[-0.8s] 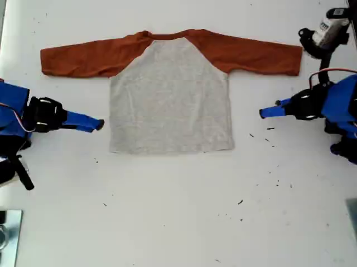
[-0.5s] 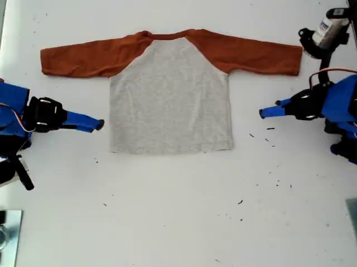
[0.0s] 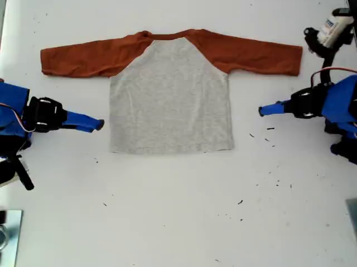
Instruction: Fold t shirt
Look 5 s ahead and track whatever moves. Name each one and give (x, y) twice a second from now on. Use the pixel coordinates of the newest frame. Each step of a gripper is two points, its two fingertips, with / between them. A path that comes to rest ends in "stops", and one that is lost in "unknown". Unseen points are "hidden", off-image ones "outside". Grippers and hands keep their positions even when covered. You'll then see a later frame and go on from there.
grey shirt with rust sleeves: (171, 86) (171, 86) (171, 86) (171, 86) (171, 86) (168, 88) (165, 91) stops
robot's left gripper: (95, 132)/(100, 131) (95, 132)/(100, 131) (94, 131)/(96, 130) (93, 134)/(93, 134) (92, 136)/(92, 136) (92, 136)/(92, 136) (93, 136)/(93, 136) (92, 137)/(93, 137) (86, 117)/(86, 117) (62, 49)/(78, 39) (59, 72)/(77, 58)
robot's right gripper: (277, 108)/(266, 111) (272, 111)/(270, 110) (313, 55)/(310, 55) (325, 29)/(300, 29) (309, 57)/(293, 57) (310, 38)/(307, 39) (189, 69)/(180, 76) (270, 73)/(266, 74) (285, 101)/(282, 102) (283, 100)/(280, 100) (281, 99)/(279, 99)

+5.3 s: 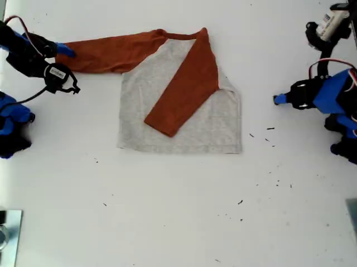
grey shirt with rust sleeves: (165, 91) (171, 95) (177, 98) (181, 100) (181, 100) (181, 100) (181, 100) (182, 99) (186, 110) (188, 111) (187, 91)
robot's left gripper: (59, 79)/(73, 67) (77, 45)/(77, 44) (184, 77)/(195, 77) (116, 68)/(121, 67) (89, 105)/(89, 105) (115, 128)/(130, 128) (125, 147)/(141, 149) (128, 146)/(129, 146) (139, 154)/(139, 154) (139, 140)/(140, 140) (111, 50)/(124, 45)
robot's right gripper: (281, 99)/(279, 99) (281, 99)/(279, 99) (281, 99)/(279, 99) (281, 99)/(279, 99) (283, 101)/(281, 101) (259, 104)/(235, 111) (251, 127)/(229, 133) (242, 131)/(237, 132) (241, 134)/(238, 134) (240, 117)/(238, 117) (287, 42)/(272, 31)

